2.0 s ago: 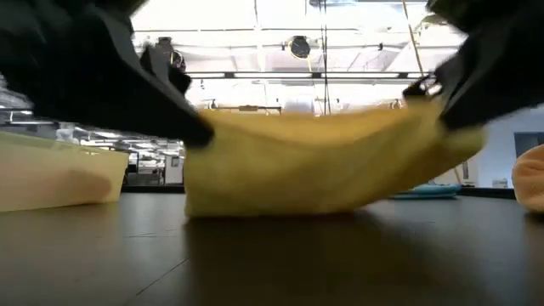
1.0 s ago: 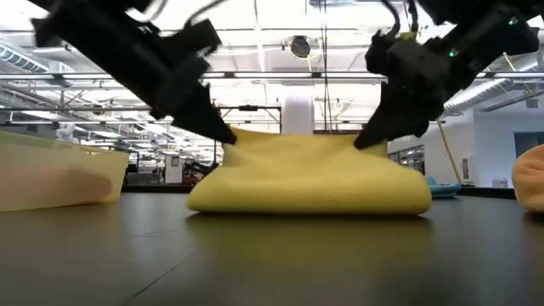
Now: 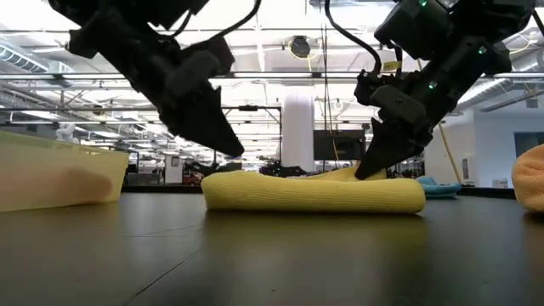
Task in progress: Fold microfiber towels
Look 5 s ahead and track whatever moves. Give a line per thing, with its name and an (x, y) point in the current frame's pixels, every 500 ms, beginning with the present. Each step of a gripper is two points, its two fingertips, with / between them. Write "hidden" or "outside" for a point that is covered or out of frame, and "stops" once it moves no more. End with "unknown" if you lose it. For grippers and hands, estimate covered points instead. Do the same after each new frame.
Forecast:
left gripper: (237, 156)/(244, 150) (239, 159)/(246, 152) (240, 166)/(247, 158) (240, 180)/(247, 172) (255, 170)/(262, 164) (250, 176)/(256, 171) (258, 162)/(264, 157) (238, 189)/(244, 183) (269, 175)/(275, 170) (253, 178)/(263, 167) (237, 180)/(252, 164)
right gripper: (360, 179)/(355, 175) (360, 180)/(356, 176) (358, 179)/(355, 175) (353, 177)/(350, 172) (347, 174)/(344, 169) (348, 180)/(344, 175) (338, 172)/(335, 167) (375, 188)/(371, 182) (356, 174)/(353, 168) (363, 177)/(352, 168) (370, 180)/(351, 168)

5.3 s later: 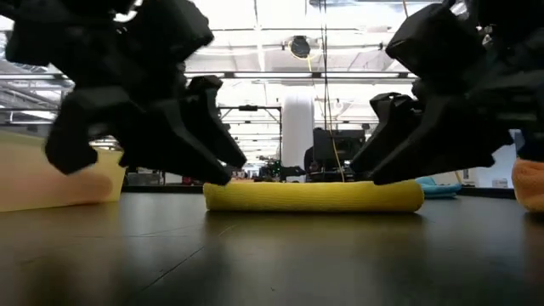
yellow microfiber towel: (314, 196) (310, 196) (306, 196) (302, 196) (300, 197) (298, 199) (298, 200) (298, 200) (302, 201) (326, 202) (303, 185)
left gripper: (228, 182)/(245, 162) (229, 186)/(244, 171) (231, 190)/(244, 179) (232, 195)/(243, 187) (241, 193)/(250, 187) (249, 191)/(258, 186) (248, 188)/(256, 184) (234, 183)/(241, 180) (226, 176)/(233, 173) (246, 160)/(252, 153) (204, 196)/(214, 187)
right gripper: (374, 182)/(351, 167) (378, 186)/(360, 173) (382, 191)/(369, 178) (387, 196)/(378, 184) (377, 184)/(370, 174) (367, 173)/(361, 165) (354, 165)/(349, 158) (335, 163)/(330, 154) (331, 166)/(326, 156) (388, 190)/(382, 179) (326, 143)/(320, 133)

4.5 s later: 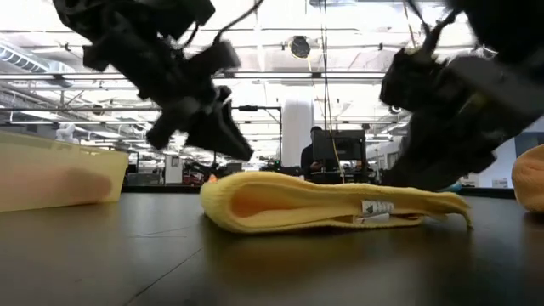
yellow microfiber towel: (326, 202) (303, 185) (273, 197) (280, 199) (315, 200) (337, 201) (335, 201) (313, 199) (316, 198) (316, 198) (308, 198)
orange microfiber towel: (536, 179) (536, 179) (536, 179) (536, 179) (536, 179) (536, 179) (536, 179) (536, 179) (536, 179) (533, 184) (524, 184)
left gripper: (246, 160)/(252, 153) (204, 196)/(214, 187) (186, 193)/(199, 186) (215, 182)/(225, 176) (278, 165)/(288, 158) (308, 142)/(315, 134) (261, 176)/(268, 168) (251, 187)/(267, 181) (218, 162)/(237, 155) (202, 198)/(247, 169) (229, 189)/(262, 164)
right gripper: (388, 190)/(382, 179) (326, 143)/(320, 133) (349, 167)/(345, 160) (313, 139)/(308, 127) (322, 144)/(317, 134) (359, 168)/(354, 162) (380, 185)/(375, 178) (412, 197)/(406, 187) (426, 186)/(410, 184) (454, 206)/(421, 185) (431, 192)/(413, 174)

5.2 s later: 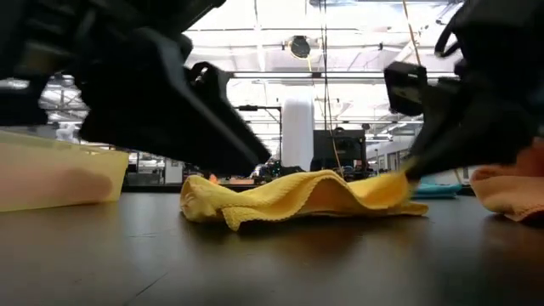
yellow microfiber towel: (303, 198) (302, 173) (296, 170) (296, 168) (297, 170) (299, 171) (299, 172) (299, 172) (296, 171) (275, 162) (269, 165)
left gripper: (252, 174)/(269, 157) (324, 102)/(330, 91) (327, 122)/(337, 115) (339, 96)/(351, 87) (297, 129)/(307, 116) (254, 163)/(264, 145) (246, 175)/(254, 148) (269, 174)/(271, 147) (281, 158)/(282, 146) (236, 100)/(239, 94) (215, 109)/(218, 104)
right gripper: (408, 178)/(405, 166) (350, 99)/(347, 93) (337, 106)/(333, 100) (337, 105)/(332, 99) (334, 102)/(331, 96) (332, 100)/(329, 94) (332, 101)/(329, 94) (333, 102)/(330, 95) (334, 104)/(331, 97) (323, 103)/(319, 98) (322, 116)/(319, 111)

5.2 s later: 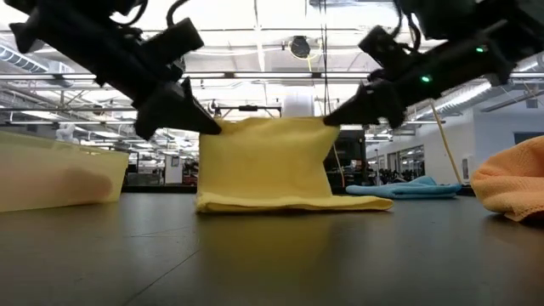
yellow microfiber towel: (272, 170) (277, 173) (286, 184) (292, 189) (296, 182) (298, 180) (298, 180) (299, 180) (298, 180) (275, 166) (272, 165)
left gripper: (218, 133)/(221, 128) (211, 141)/(215, 135) (220, 119)/(225, 113) (251, 114)/(256, 108) (314, 134)/(318, 128) (328, 166)/(332, 159) (295, 176)/(299, 169) (262, 187)/(267, 178) (257, 197)/(262, 190) (218, 136)/(224, 132) (220, 123)/(225, 120)
right gripper: (327, 125)/(324, 120) (360, 150)/(356, 144) (367, 155)/(363, 149) (365, 149)/(361, 142) (350, 126)/(347, 120) (346, 120)/(343, 114) (346, 120)/(343, 114) (346, 120)/(343, 114) (345, 118)/(342, 112) (339, 106)/(336, 100) (327, 106)/(324, 101)

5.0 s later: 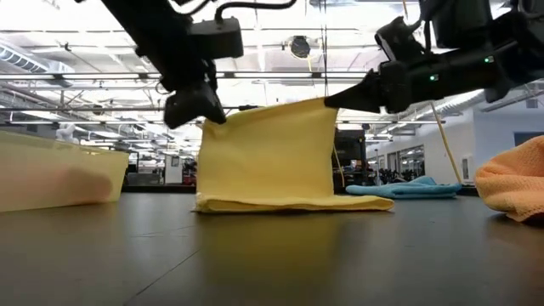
yellow microfiber towel: (272, 165) (275, 177) (285, 184) (290, 188) (299, 194) (297, 194) (286, 197) (286, 198) (295, 199) (306, 201) (317, 203)
orange microfiber towel: (521, 181) (521, 181) (521, 181) (530, 187) (532, 187) stops
left gripper: (220, 123)/(225, 120) (218, 152)/(223, 149) (214, 175)/(220, 171) (224, 170)/(230, 164) (222, 179)/(231, 174) (256, 172)/(267, 166) (228, 189)/(247, 183) (210, 189)/(231, 182) (224, 182)/(241, 176) (245, 173)/(257, 168) (267, 164)/(274, 160)
right gripper: (327, 106)/(324, 101) (326, 128)/(323, 123) (348, 156)/(345, 150) (380, 179)/(377, 173) (385, 178)/(380, 169) (376, 148)/(367, 133) (386, 192)/(369, 162) (344, 196)/(337, 188) (348, 194)/(342, 189) (363, 190)/(357, 184) (379, 185)/(371, 178)

